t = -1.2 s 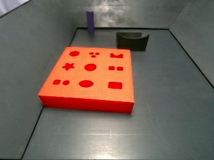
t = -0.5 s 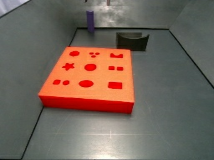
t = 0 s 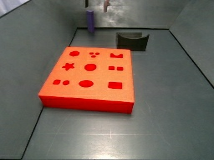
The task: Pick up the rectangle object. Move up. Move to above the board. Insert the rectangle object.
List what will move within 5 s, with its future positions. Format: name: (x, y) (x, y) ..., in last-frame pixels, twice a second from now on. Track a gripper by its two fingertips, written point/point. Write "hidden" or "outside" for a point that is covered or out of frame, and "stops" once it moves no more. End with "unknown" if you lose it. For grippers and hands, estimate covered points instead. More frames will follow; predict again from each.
purple rectangular block: (90, 21) (90, 21) (90, 21) (90, 21) (90, 21) (90, 21) (90, 21) (89, 21) (89, 15) (84, 6) hidden
gripper: (105, 12)/(88, 8) (103, 12)/(88, 8) (101, 16)/(88, 11) (100, 19)/(88, 14) (99, 21)/(88, 16) (93, 20)/(87, 17) (92, 20)/(87, 18) (91, 20)/(86, 17) (91, 13)/(86, 11) (86, 4)/(81, 2) outside

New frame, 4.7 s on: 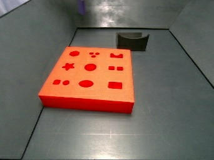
purple rectangular block: (81, 2) hidden hidden hidden hidden hidden hidden (115, 0) (116, 21) (117, 39) (118, 54)
gripper: outside outside outside outside outside outside outside outside (130, 19)/(110, 18) (123, 48)/(105, 48) (121, 63)/(104, 63)

